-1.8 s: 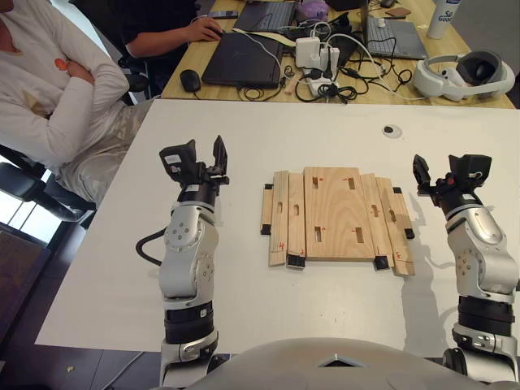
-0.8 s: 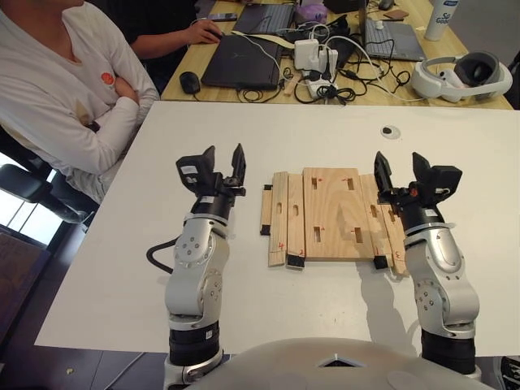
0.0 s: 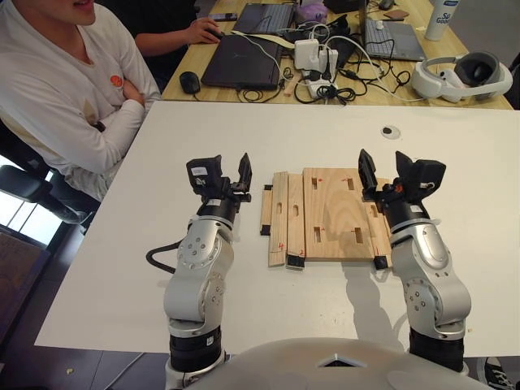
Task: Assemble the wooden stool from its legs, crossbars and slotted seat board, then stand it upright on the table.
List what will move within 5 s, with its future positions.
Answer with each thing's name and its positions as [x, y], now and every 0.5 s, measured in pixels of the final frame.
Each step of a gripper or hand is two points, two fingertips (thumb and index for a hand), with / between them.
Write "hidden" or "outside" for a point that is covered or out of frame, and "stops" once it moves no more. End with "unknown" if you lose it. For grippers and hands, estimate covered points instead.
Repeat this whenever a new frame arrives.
slotted wooden seat board: [336, 214] [336, 214] [341, 214] [345, 214] [345, 214] [349, 214] stops
wooden leg marked 1: [376, 220] [376, 220] [382, 221] [386, 221] [386, 221] [389, 221] stops
wooden leg marked 2: [296, 220] [296, 220] [301, 222] [305, 223] [305, 223] [307, 226] stops
wooden leg marked 3: [394, 227] [394, 227] [399, 227] [404, 227] [404, 227] hidden hidden [409, 226] stops
wooden leg marked 4: [279, 219] [279, 219] [284, 220] [288, 221] [288, 221] [290, 223] stops
black-tipped wooden crossbar: [266, 210] [266, 210] [270, 211] [271, 212] [269, 207] [253, 184] [287, 141] [356, 107] [357, 111] [349, 120] [386, 152]
left gripper: [219, 155]/[246, 153] [230, 196]/[257, 198] [245, 203]/[269, 208] [258, 209]/[277, 216] [262, 208]/[275, 212] [247, 181]/[259, 186] [278, 137]/[289, 147] [337, 108]/[349, 124] [340, 111]/[353, 128] [338, 113]/[352, 136] [291, 111]/[314, 127]
right gripper: [362, 149]/[397, 151] [361, 152]/[395, 155] [362, 150]/[396, 154] [363, 149]/[396, 153] [366, 147]/[399, 152] [365, 143]/[397, 149] [362, 122]/[387, 128] [342, 115]/[363, 115] [351, 89]/[365, 88] [356, 91]/[365, 90] [389, 128]/[400, 126]

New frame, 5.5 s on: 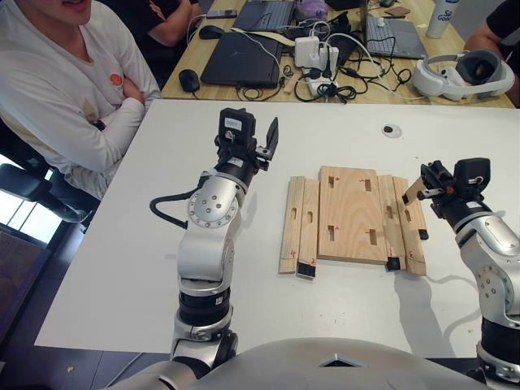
wooden leg marked 1: [391, 221] [391, 221] [391, 221] [391, 220] [392, 219] [393, 216] [394, 213] stops
wooden leg marked 3: [409, 226] [409, 226] [409, 226] [409, 226] [410, 226] [415, 226] [419, 227] stops
black-tipped wooden crossbar: [422, 184] [417, 192] [412, 196] [408, 195] [405, 193] [405, 190] [405, 186] [405, 183] stops
right gripper: [422, 165]/[435, 162] [417, 172]/[429, 168] [412, 176]/[424, 172] [408, 175]/[421, 171] [405, 173]/[417, 169] [405, 169]/[417, 165] [404, 166]/[416, 162] [403, 163]/[417, 159] [404, 154]/[422, 150] [410, 122]/[428, 120] [398, 125]/[417, 122]
hand of person in white on the left: [126, 80]/[119, 82] [100, 59]/[107, 56] [94, 58]/[108, 54] [119, 86]/[130, 86] [134, 115]/[140, 119] [107, 143]/[108, 153] [80, 171]/[75, 186] [60, 187]/[53, 206] [52, 184]/[46, 203] [44, 181]/[39, 201] [41, 177]/[35, 196]
hand of person in white on the right: outside outside [103, 45]/[113, 36] [126, 79]/[132, 79] [144, 107]/[147, 114] [143, 111]/[147, 117] [143, 114]/[146, 120] [139, 118]/[144, 125] [126, 125]/[134, 132] [106, 135]/[117, 138] [111, 132]/[123, 135]

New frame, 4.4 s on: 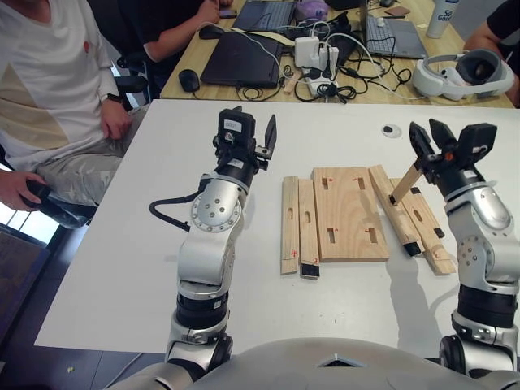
wooden leg marked 1: [395, 210] [395, 210] [395, 210] [394, 210] [392, 210] [391, 210] [391, 210] [393, 191] [395, 173] [410, 99] [357, 85]
black-tipped wooden crossbar: [407, 181] [407, 182] [406, 182] [389, 190] [361, 202] [362, 199] [362, 199] [364, 183] [366, 167] [412, 76] [341, 65]
left gripper: [240, 106]/[275, 114] [242, 106]/[275, 114] [243, 106]/[276, 114] [242, 105]/[275, 113] [240, 104]/[274, 112] [244, 104]/[278, 113] [249, 105]/[282, 114] [250, 103]/[283, 112] [251, 101]/[284, 110] [258, 107]/[291, 115] [311, 141]/[341, 154]
right gripper: [412, 122]/[431, 119] [400, 124]/[419, 122] [389, 127]/[408, 124] [370, 143]/[386, 140] [347, 169]/[357, 166] [374, 154]/[385, 152] [379, 179]/[390, 175] [381, 164]/[392, 161] [383, 149]/[395, 146] [424, 48]/[434, 52] [367, 34]/[376, 38]
hand of person in white on the left: [45, 182]/[40, 202] [42, 178]/[35, 197] [39, 173]/[31, 192] [47, 164]/[37, 184] [62, 152]/[50, 173] [99, 104]/[118, 101] [80, 121]/[94, 132] [88, 122]/[102, 133] [96, 124]/[109, 134] [96, 124]/[111, 135] [101, 124]/[116, 136]
hand of person in white on the right: [105, 136]/[116, 138] [110, 133]/[122, 136] [116, 130]/[128, 133] [123, 128]/[134, 130] [132, 127]/[140, 127] [107, 130]/[114, 133] [75, 131]/[82, 137] [83, 128]/[93, 138] [91, 125]/[104, 138] [93, 129]/[106, 137] [97, 128]/[109, 144]
hand of person in black: [214, 3]/[219, 13] [218, 3]/[225, 13] [222, 3]/[230, 13] [223, 3]/[231, 12] [222, 2]/[229, 11] [221, 3]/[228, 11] [219, 2]/[226, 10] [219, 2]/[225, 9] [218, 1]/[224, 8] [210, 1]/[217, 7] [219, 2]/[227, 9]

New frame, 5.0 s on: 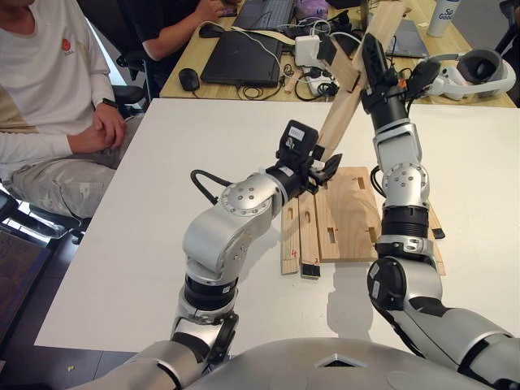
slotted wooden seat board: [349, 214] [349, 214] [349, 214] [349, 214] [348, 215] [345, 215] [343, 217] [340, 219] [338, 220] [343, 218] [345, 217]
wooden leg marked 1: [357, 85] [371, 98] [386, 108] [410, 113] [434, 151] [429, 141] [418, 143] [407, 145] [396, 147] [397, 141] [401, 140]
wooden leg marked 2: [309, 228] [309, 228] [309, 228] [309, 228] [309, 228] [307, 228] [304, 229] [301, 229] stops
wooden leg marked 4: [290, 224] [290, 224] [290, 224] [290, 224] [290, 225] [290, 226] [287, 227] [284, 228] stops
black-tipped wooden crossbar: [341, 65] [347, 92] [355, 108] [378, 101] [398, 148] [392, 140] [381, 143] [369, 147] [358, 150] stops
left gripper: [311, 141]/[341, 154] [293, 143]/[323, 154] [276, 145]/[306, 154] [269, 149]/[299, 155] [264, 149]/[295, 154] [266, 149]/[297, 154] [264, 146]/[294, 150] [261, 143]/[291, 147] [258, 140]/[288, 143] [250, 139]/[282, 142] [247, 140]/[278, 142]
right gripper: [367, 34]/[376, 38] [385, 64]/[395, 66] [403, 88]/[415, 87] [425, 95]/[436, 95] [441, 136]/[452, 135] [435, 126]/[445, 125] [422, 127]/[433, 126] [410, 129]/[421, 127] [398, 130]/[409, 128] [396, 124]/[407, 123] [400, 124]/[412, 123]
hand of person in white on the right: [97, 128]/[109, 144] [99, 131]/[112, 145] [101, 133]/[114, 145] [103, 133]/[115, 145] stops

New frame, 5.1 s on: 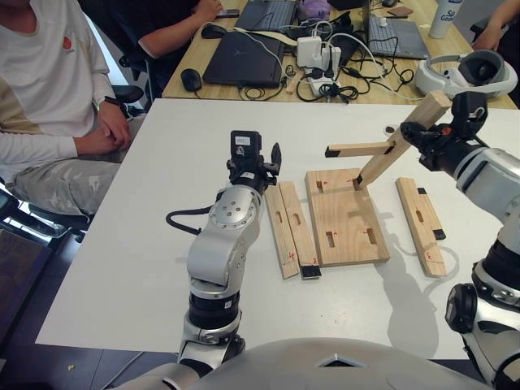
slotted wooden seat board: [345, 217] [345, 217] [345, 217] [345, 217] [345, 217] [344, 216] [335, 211] [333, 204] [340, 193] stops
wooden leg marked 1: [402, 141] [413, 150] [423, 157] [425, 156] [416, 158] [412, 154] [385, 141] [368, 130] [365, 119] [370, 117] [375, 115]
black-tipped wooden crossbar: [360, 149] [375, 151] [389, 151] [392, 147] [383, 149] [380, 149] [349, 149] [331, 146] [331, 138] [335, 134] [339, 129]
left gripper: [246, 140]/[277, 142] [248, 139]/[279, 142] [250, 138]/[281, 142] [252, 139]/[282, 142] [253, 139]/[284, 142] [254, 139]/[285, 142] [257, 139]/[288, 142] [241, 128]/[272, 129] [195, 102]/[227, 96] [183, 100]/[218, 92] [171, 98]/[208, 88]
right gripper: [401, 124]/[413, 123] [418, 134]/[429, 133] [432, 142]/[442, 141] [435, 141]/[445, 140] [425, 142]/[435, 141] [420, 138]/[430, 138] [386, 128]/[397, 127] [364, 117]/[375, 115] [360, 106]/[370, 103] [366, 102]/[377, 100] [372, 97]/[384, 97]
hand of person in white on the left: [106, 129]/[120, 142] [103, 132]/[118, 144] [101, 134]/[117, 145] [101, 134]/[117, 145] [101, 134]/[117, 145] [101, 134]/[117, 146] [100, 136]/[116, 148] [100, 138]/[116, 149] [101, 141]/[117, 151] [99, 138]/[116, 149] [97, 135]/[115, 146]
hand of person in white on the right: [106, 135]/[118, 146] [102, 138]/[114, 147] [99, 141]/[110, 148] [98, 141]/[107, 149] [98, 141]/[108, 149] [98, 142]/[108, 149] [97, 143]/[107, 150] [97, 145]/[108, 152] [99, 146]/[110, 153] [97, 144]/[108, 150] [95, 141]/[106, 148]
hand of person in black: [216, 1]/[223, 7] [214, 1]/[221, 5] [214, 5]/[221, 8] [216, 21]/[224, 31] [217, 21]/[224, 31] [217, 21]/[224, 31] [216, 23]/[224, 33] [216, 26]/[224, 36] [216, 29]/[224, 39] [215, 25]/[223, 34] [214, 20]/[222, 29]

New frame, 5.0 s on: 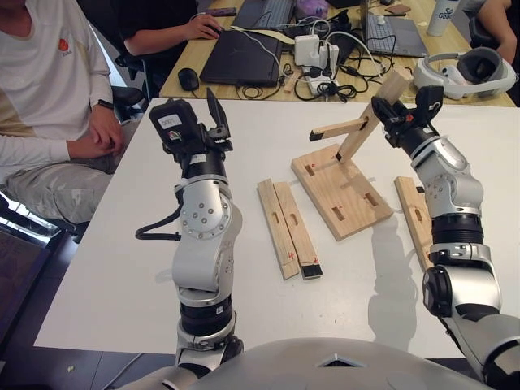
slotted wooden seat board: [340, 192] [342, 192] [342, 192] [341, 191] [340, 191] [341, 191] [344, 187] [349, 182] [346, 179] stops
wooden leg marked 1: [375, 115] [392, 101] [424, 143] [430, 159] [422, 162] [420, 162] [423, 159] [429, 156] [421, 157] [417, 157] [415, 156]
black-tipped wooden crossbar: [339, 129] [356, 108] [387, 152] [392, 170] [383, 178] [380, 180] [383, 175] [388, 170] [378, 168] [372, 166] [370, 165]
left gripper: [171, 98]/[208, 88] [167, 105]/[203, 93] [167, 105]/[203, 95] [171, 100]/[208, 91] [172, 97]/[209, 88] [170, 96]/[207, 86] [171, 94]/[209, 85] [177, 97]/[215, 89] [181, 99]/[218, 92] [176, 107]/[212, 98] [174, 115]/[209, 105]
right gripper: [372, 97]/[384, 97] [396, 79]/[407, 79] [428, 122]/[439, 122] [433, 141]/[443, 141] [422, 146]/[433, 147] [418, 148]/[430, 149] [424, 138]/[440, 138] [435, 120]/[457, 119] [435, 79]/[448, 80] [462, 133]/[472, 135] [456, 213]/[471, 211]
hand of person in white on the left: [97, 135]/[115, 146] [101, 134]/[117, 145] [101, 135]/[117, 145] [101, 135]/[117, 145] [100, 135]/[116, 146] [95, 136]/[114, 148] [64, 153]/[82, 165] [11, 188]/[21, 197] outside [11, 186]/[3, 206] [16, 189]/[7, 213]
hand of person in white on the right: [95, 141]/[106, 148] [98, 140]/[109, 147] [98, 141]/[109, 148] [98, 141]/[109, 149] [97, 142]/[108, 149] [93, 141]/[104, 147] [91, 139]/[102, 146] [97, 133]/[109, 146] [105, 126]/[115, 142] [106, 122]/[117, 138] [103, 123]/[114, 138]

